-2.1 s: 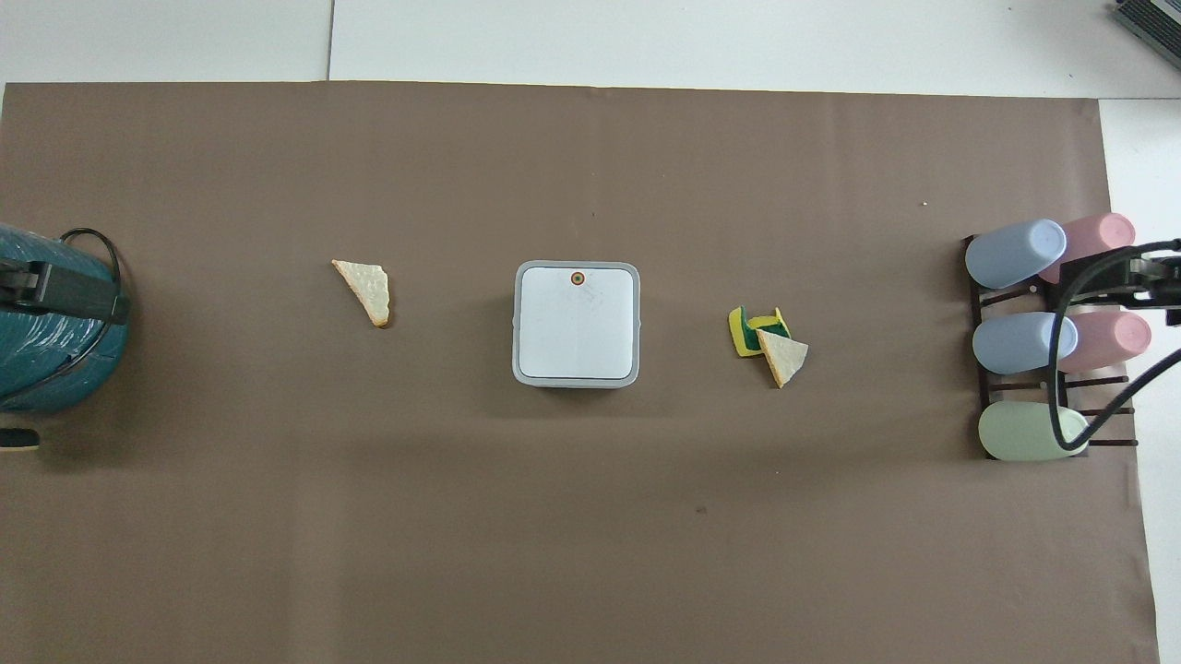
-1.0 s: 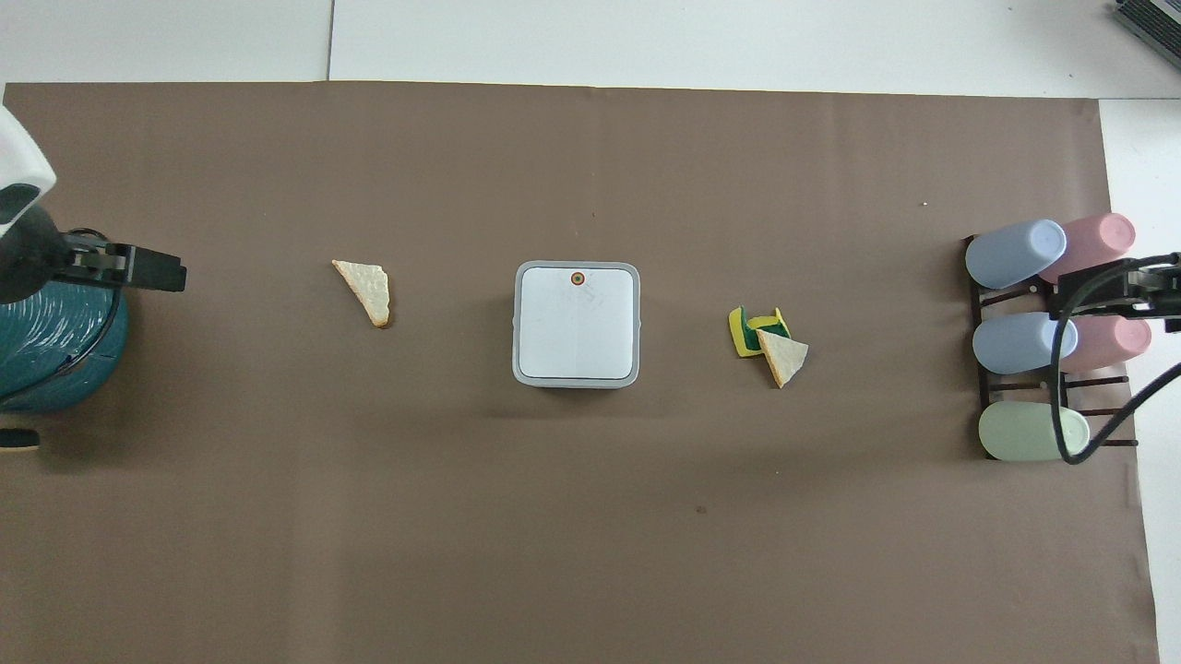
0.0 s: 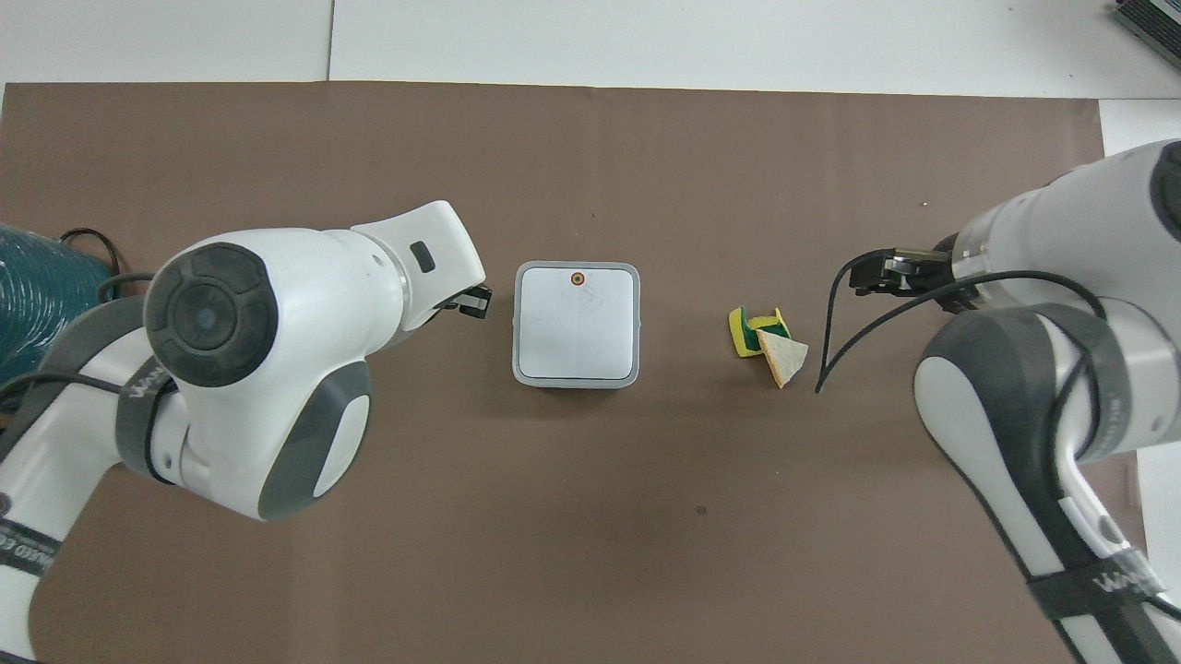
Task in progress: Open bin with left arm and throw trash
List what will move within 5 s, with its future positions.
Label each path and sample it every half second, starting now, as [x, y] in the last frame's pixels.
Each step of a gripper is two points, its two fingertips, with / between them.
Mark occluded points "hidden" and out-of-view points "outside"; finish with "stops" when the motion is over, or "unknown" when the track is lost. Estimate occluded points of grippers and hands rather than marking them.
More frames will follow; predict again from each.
white bin lid: [576, 323] [576, 323] [576, 323] [576, 329] [576, 346] [576, 363] stops
triangular bread piece: [782, 356] [782, 356] [782, 356] [782, 356] [785, 357] [790, 360] [805, 330] [699, 282] [598, 290] [585, 300] [554, 325]
robot's left gripper: [513, 267]/[512, 267] [579, 273]/[577, 273] [579, 274]/[578, 273] [554, 294]/[553, 293] [463, 328]/[461, 328] [375, 310]/[332, 305] [312, 291]/[227, 283] [337, 269]/[258, 262] [331, 239]/[261, 254] [352, 240]/[299, 277] [357, 245]/[323, 278]
robot's right gripper: [864, 299]/[789, 293] [834, 323]/[766, 323] [817, 337]/[753, 340] [813, 344]/[752, 348] [797, 347]/[770, 349] [799, 334]/[791, 334] [777, 268]/[769, 266] [652, 262]/[645, 259] [611, 280]/[604, 276] [610, 307]/[577, 291] [652, 285]/[590, 251]

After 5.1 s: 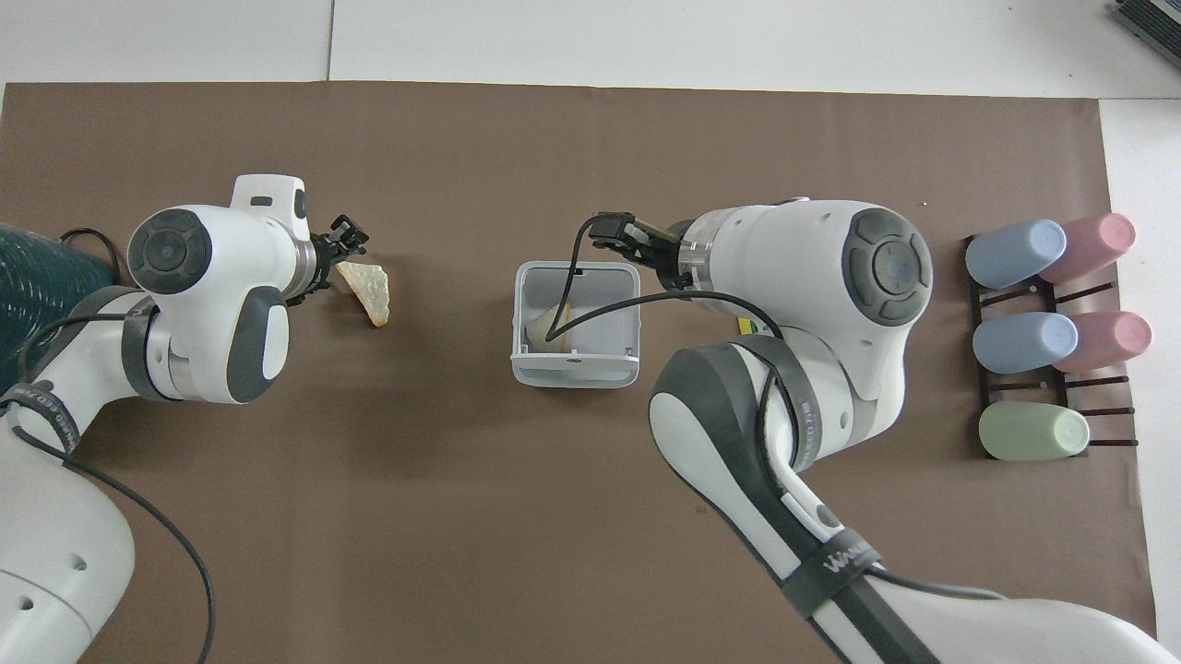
triangular bread piece: [365, 290] [365, 290] [369, 293] [388, 254] [507, 267] [569, 301] [576, 311] stops
yellow and green sponge piece: [768, 330] [768, 330] [768, 330] [768, 330] [767, 330] [769, 329] [778, 310] [749, 271] [647, 270] [599, 298] [589, 319]
robot's left gripper: [358, 245]/[325, 278] [357, 251]/[335, 273] [358, 252]/[353, 258] [403, 196]/[400, 199] [525, 242]/[521, 246] [577, 268]/[546, 293] [529, 254]/[460, 294] [376, 256]/[291, 267] [222, 260]/[127, 255] [116, 262]/[10, 251] [115, 297]/[13, 280]
robot's right gripper: [672, 272]/[610, 236] [827, 250]/[758, 234] [849, 275]/[786, 282] [796, 318]/[738, 330] [805, 316]/[749, 340] [798, 320]/[747, 342] [777, 325]/[770, 327] [745, 269]/[740, 269] [628, 287]/[623, 285] [599, 305]/[590, 302] [617, 317]/[556, 298]

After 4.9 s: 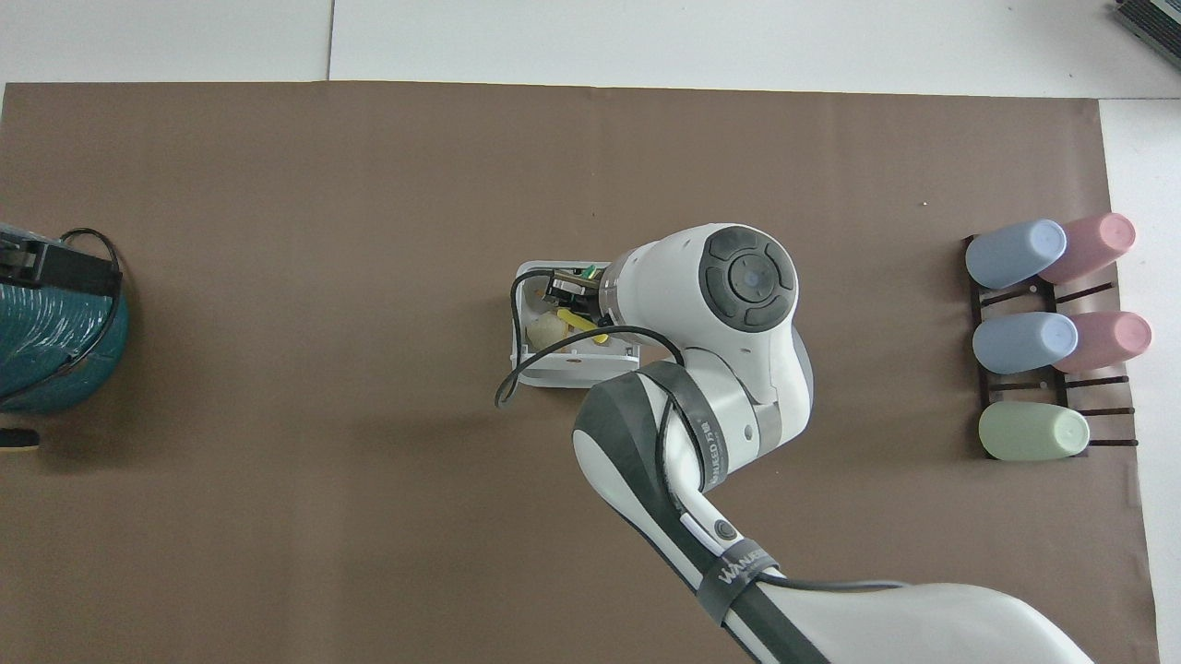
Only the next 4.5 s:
yellow and green sponge piece: [585, 304] [598, 356] stops
robot's left gripper: [108, 282]/[5, 266] [120, 309]/[19, 293] stops
robot's right gripper: [610, 315]/[563, 301] [624, 312]/[556, 290] [763, 247]/[689, 226] [986, 244]/[904, 230] [1141, 296]/[1041, 289] [1134, 303]/[1032, 299] [1123, 302]/[1021, 300] stops

